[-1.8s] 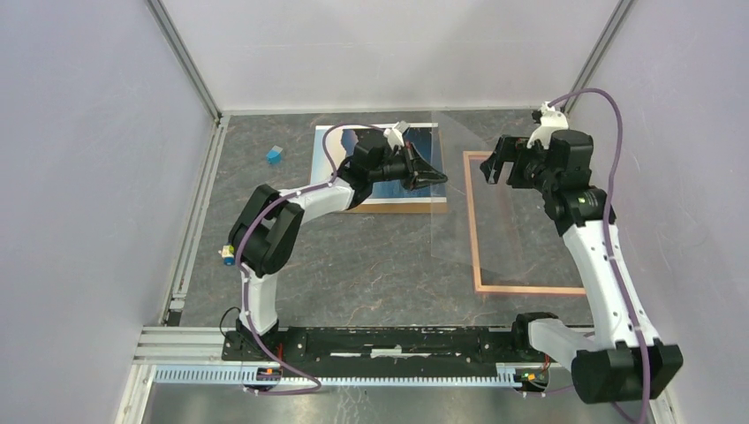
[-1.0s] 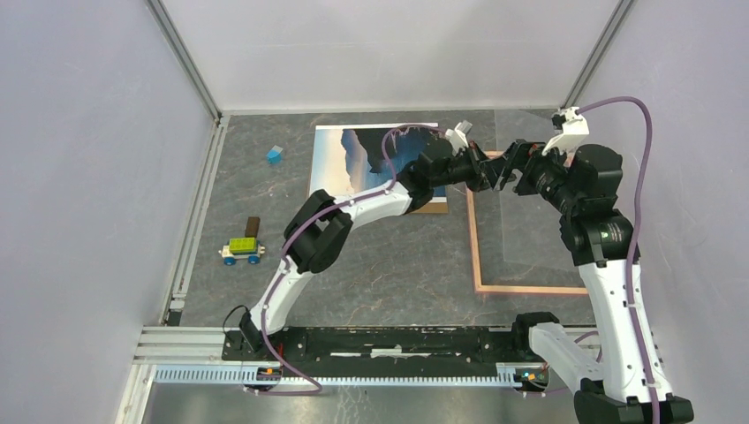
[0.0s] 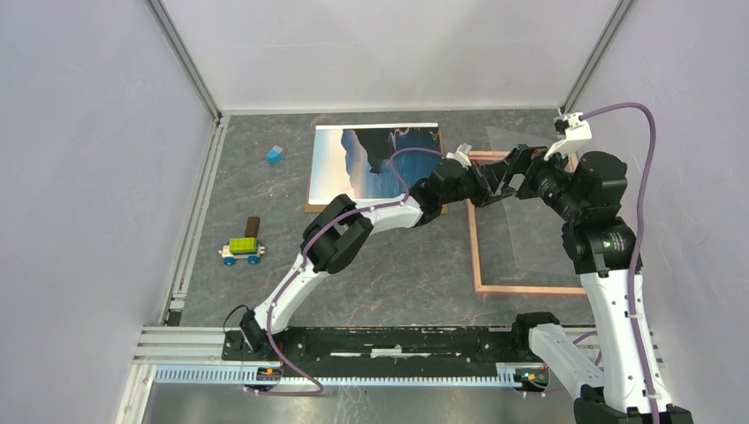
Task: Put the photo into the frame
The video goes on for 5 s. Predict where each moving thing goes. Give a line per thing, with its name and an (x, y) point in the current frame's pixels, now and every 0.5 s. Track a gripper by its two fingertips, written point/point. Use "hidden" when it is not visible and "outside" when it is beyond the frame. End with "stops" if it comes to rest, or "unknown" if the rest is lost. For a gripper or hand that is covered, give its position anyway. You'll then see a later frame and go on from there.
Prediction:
clear glass sheet: (558, 205) (553, 209) (548, 213) (543, 216) stops
robot's left gripper: (516, 191)/(516, 191) (509, 197)/(509, 197) (507, 199)/(507, 199) (501, 204)/(501, 204) (499, 202)/(499, 202) (498, 202)/(498, 202) (496, 203)/(496, 203) (498, 199)/(498, 199) (501, 198)/(501, 198) (501, 205)/(501, 205) (500, 207)/(500, 207)

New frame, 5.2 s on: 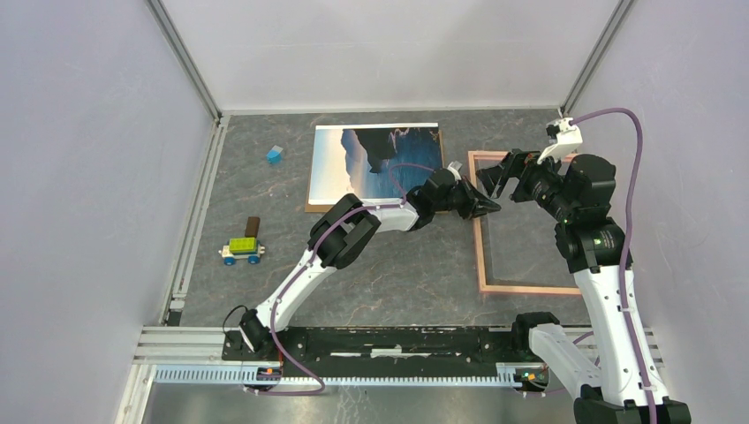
clear glass sheet: (538, 220) (538, 221) (536, 221) (536, 221) (537, 221) (539, 222) (540, 222) (533, 223) (519, 224) (519, 216) (533, 198)
wooden picture frame: (535, 223) (535, 223) (535, 223) (535, 223) (536, 223) (538, 223) (540, 223) (533, 223) (519, 224) (513, 225) (513, 225)
robot's left gripper: (501, 208)/(501, 208) (499, 210)/(503, 206) (492, 217)/(506, 204) (488, 216)/(508, 201) (491, 213)/(511, 199) (496, 214)/(506, 208) (498, 216)/(501, 214) (489, 217)/(489, 217) (470, 218)/(470, 218) (461, 215)/(461, 215) (483, 175)/(483, 175)

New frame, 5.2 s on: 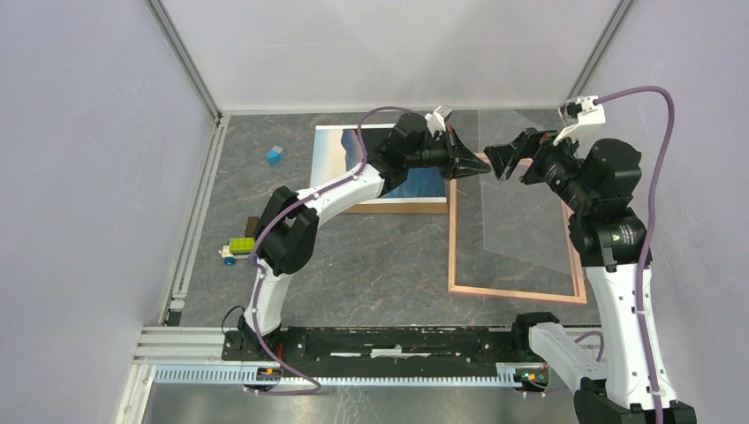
clear glass sheet: (540, 190) (539, 195) (528, 213) (522, 221) (519, 222) (517, 223) (515, 223) (515, 223) (518, 221) (521, 218) (530, 205)
robot's left gripper: (491, 169)/(491, 169) (510, 181)/(510, 181) (484, 203)/(484, 203) (471, 213)/(471, 213) (470, 210)/(470, 210) (472, 208)/(472, 208) (467, 212)/(471, 209) (468, 211)/(479, 204) (467, 214)/(479, 208) (478, 206)/(483, 204) (479, 205)/(479, 205)

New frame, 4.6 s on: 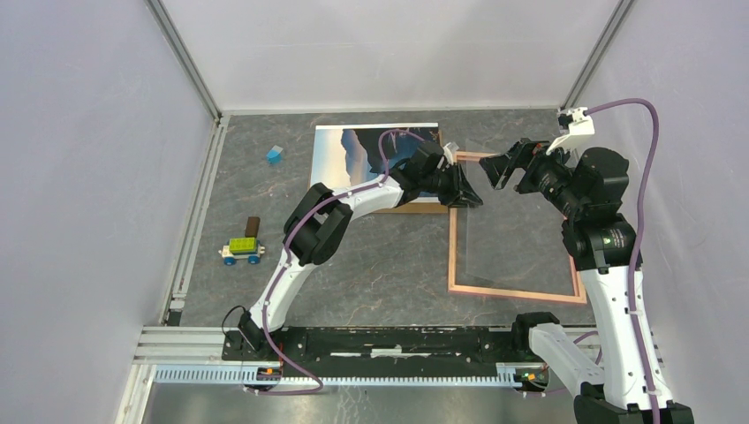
clear glass sheet: (522, 218) (531, 204) (543, 190) (534, 203) (524, 217) (521, 220) (517, 221) (517, 221) (515, 222) (475, 179) (425, 164)
robot's left gripper: (479, 205)/(482, 204) (480, 204)/(480, 204) (502, 177)/(502, 177) (505, 194)/(505, 194) (481, 205)/(481, 205) (478, 206)/(478, 206) (475, 204)/(475, 204) (475, 204)/(475, 204) (472, 204)/(472, 204) (442, 156)/(442, 156) (377, 156)/(377, 156)
robot's right gripper: (483, 158)/(515, 155) (483, 158)/(515, 156) (483, 158)/(515, 156) (483, 158)/(515, 156) (483, 158)/(515, 156) (483, 158)/(515, 156) (482, 159)/(514, 157) (482, 158)/(514, 156) (483, 161)/(516, 158) (476, 165)/(509, 160) (471, 151)/(497, 142)

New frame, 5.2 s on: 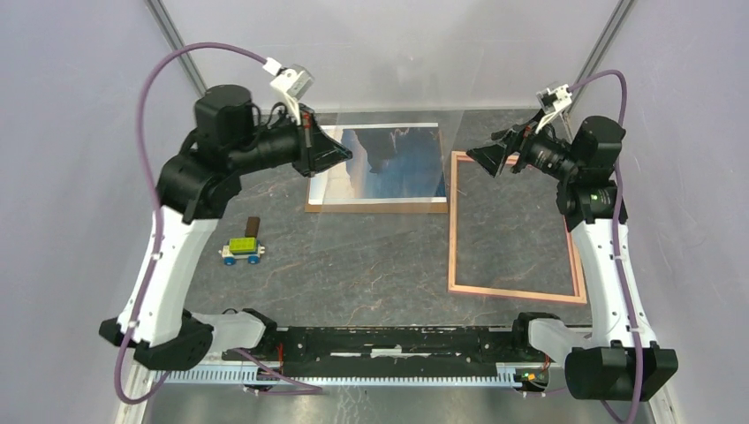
clear glass sheet: (401, 157) (378, 145) (366, 139) (369, 139) (372, 140) (380, 139) (391, 139) (411, 150) (436, 168) (465, 204) (479, 208)
robot's left gripper: (352, 152)/(352, 152) (312, 148)/(312, 148) (298, 143)/(298, 143) (329, 127)/(329, 127) (337, 107)/(337, 107) (342, 94)/(342, 94) (337, 99)/(337, 99) (346, 117)/(351, 114) (304, 153)/(335, 143) (330, 173)/(360, 173) (350, 190)/(377, 195)
robot's right gripper: (469, 149)/(492, 135) (460, 148)/(473, 126) (446, 157)/(450, 127) (431, 159)/(440, 146) (428, 172)/(431, 167) (438, 170)/(427, 167) (450, 166)/(438, 162) (461, 158)/(460, 158) (469, 164)/(469, 164) (487, 211)/(487, 211) (515, 218)/(515, 218)

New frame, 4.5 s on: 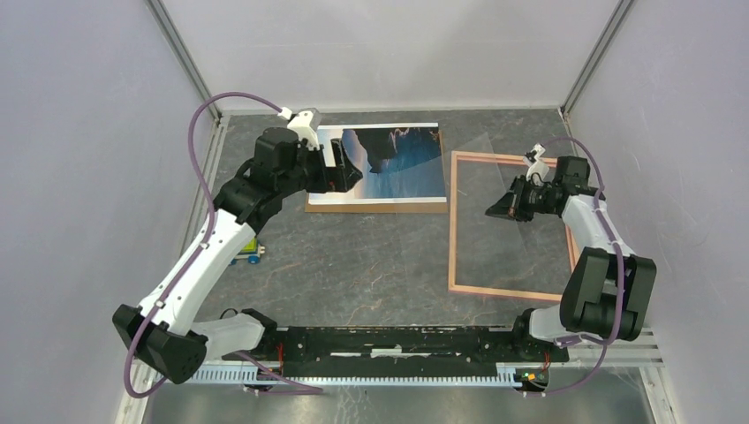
clear glass sheet: (465, 204) (479, 208) (494, 212) (501, 214) (505, 214) (506, 215) (509, 216) (510, 219) stops
robot's left gripper: (330, 173)/(360, 174) (351, 190)/(378, 195) (358, 197)/(384, 204) (360, 200)/(386, 207) (361, 201)/(387, 208) (364, 201)/(389, 209) (366, 204)/(392, 212) stops
robot's right gripper: (487, 211)/(487, 211) (515, 218)/(515, 218) (528, 215)/(528, 215) (537, 212)/(537, 212) (541, 211)/(541, 211) (542, 216)/(542, 216) (545, 214)/(545, 214) (547, 215)/(547, 215) (548, 215)/(548, 215) (548, 216)/(548, 216) (544, 220)/(544, 220)

